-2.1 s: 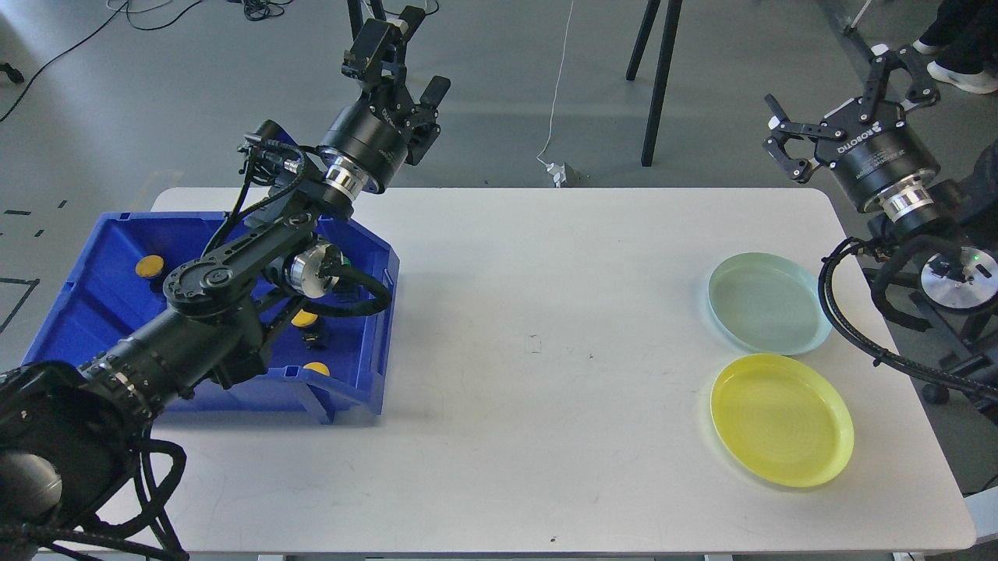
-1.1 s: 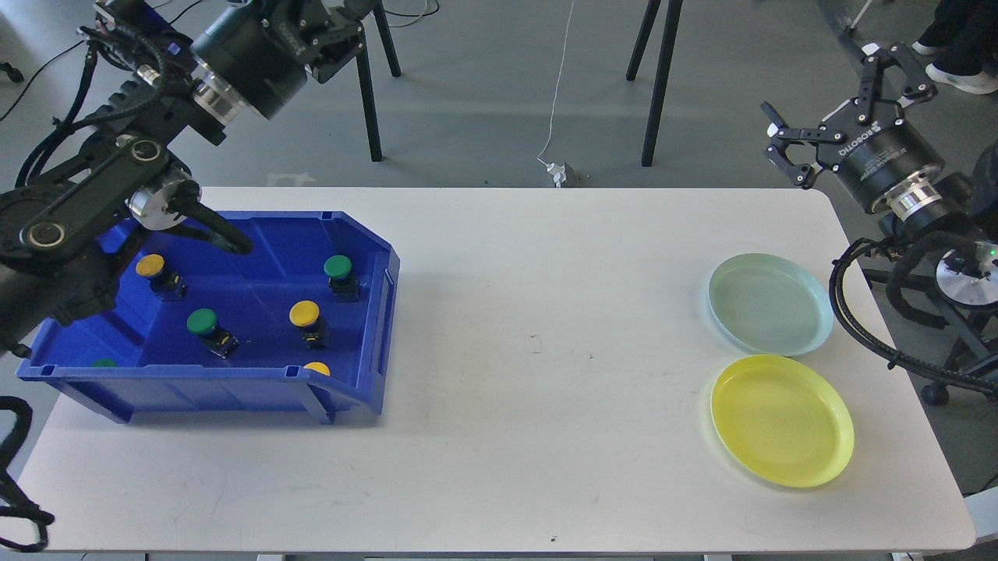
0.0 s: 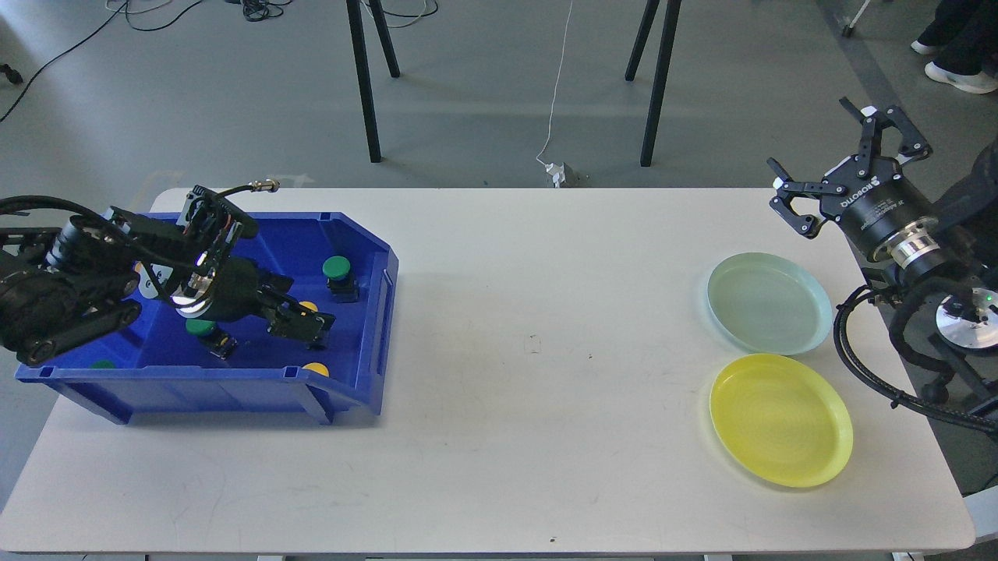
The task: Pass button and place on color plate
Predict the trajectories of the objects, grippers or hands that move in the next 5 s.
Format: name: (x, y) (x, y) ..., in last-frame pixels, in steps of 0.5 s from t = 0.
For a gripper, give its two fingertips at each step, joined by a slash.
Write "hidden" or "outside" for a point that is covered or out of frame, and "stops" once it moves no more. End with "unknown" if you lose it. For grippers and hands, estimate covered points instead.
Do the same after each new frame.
yellow push button: (309, 324) (309, 324) (301, 312) (423, 166) (486, 155) (511, 152) stops
robot's left gripper: (320, 320)/(279, 287) (314, 321)/(288, 302) (295, 300)/(293, 299) (385, 154)/(383, 155) (487, 139)/(486, 142) stops
robot's right gripper: (842, 102)/(774, 157) (841, 115)/(775, 168) (844, 124)/(778, 177) (773, 113)/(726, 183) (614, 124)/(582, 201) (535, 119)/(514, 182) (525, 145)/(525, 145) (527, 143)/(527, 143) (535, 124)/(522, 163) (535, 116)/(516, 169) (521, 147)/(521, 147)

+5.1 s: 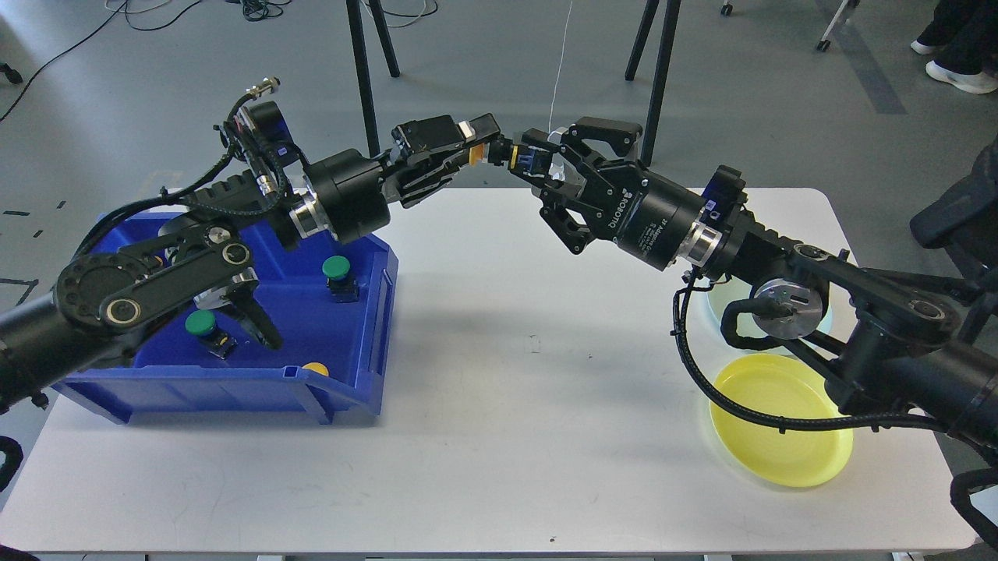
yellow push button: (510, 156) (569, 154) (696, 243) (763, 340) (815, 418) (813, 400) (812, 388) stops
green push button: (212, 333) (212, 333) (212, 333) (212, 333) (212, 333) (212, 333) (237, 294) (351, 205) (471, 165) stops
robot's left gripper: (487, 141)/(484, 148) (453, 97)/(447, 147) (279, 262)/(235, 251) (203, 321)/(150, 304) (220, 326)/(169, 310) (217, 328)/(180, 317) (203, 312)/(202, 312) (344, 166)/(343, 167) (446, 167)/(445, 169) stops
robot's right gripper: (523, 147)/(523, 147) (585, 151)/(585, 151) (827, 341)/(827, 341) (831, 393)/(830, 393) (821, 417)/(818, 420) (844, 383)/(791, 429) (840, 371)/(785, 418) (758, 196)/(711, 265) (565, 176)/(537, 253) (517, 182)/(488, 255) (520, 168)/(486, 240)

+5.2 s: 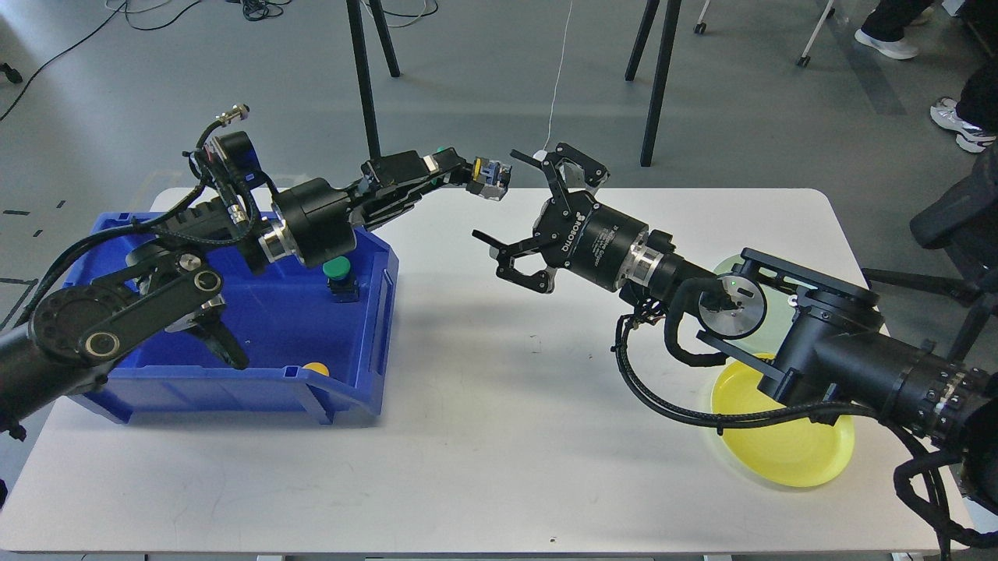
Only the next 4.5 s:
green push button: (472, 171) (472, 171) (472, 171) (472, 171) (472, 168) (475, 160) (528, 144) (750, 211) (775, 260) (796, 308)
robot's left gripper: (449, 173)/(448, 176) (449, 174)/(448, 177) (450, 174)/(449, 177) (449, 172)/(448, 175) (449, 172)/(447, 175) (452, 163)/(441, 182) (450, 158)/(438, 184) (446, 153)/(435, 182) (445, 151)/(434, 182) (375, 71)/(401, 132)
robot's right gripper: (512, 156)/(478, 228) (496, 154)/(467, 215) (481, 146)/(454, 203) (471, 153)/(449, 201) (471, 152)/(456, 181) (466, 157)/(465, 158) (485, 149)/(485, 150) (745, 202)/(744, 202) (810, 281)/(754, 311) (784, 137)/(724, 195)

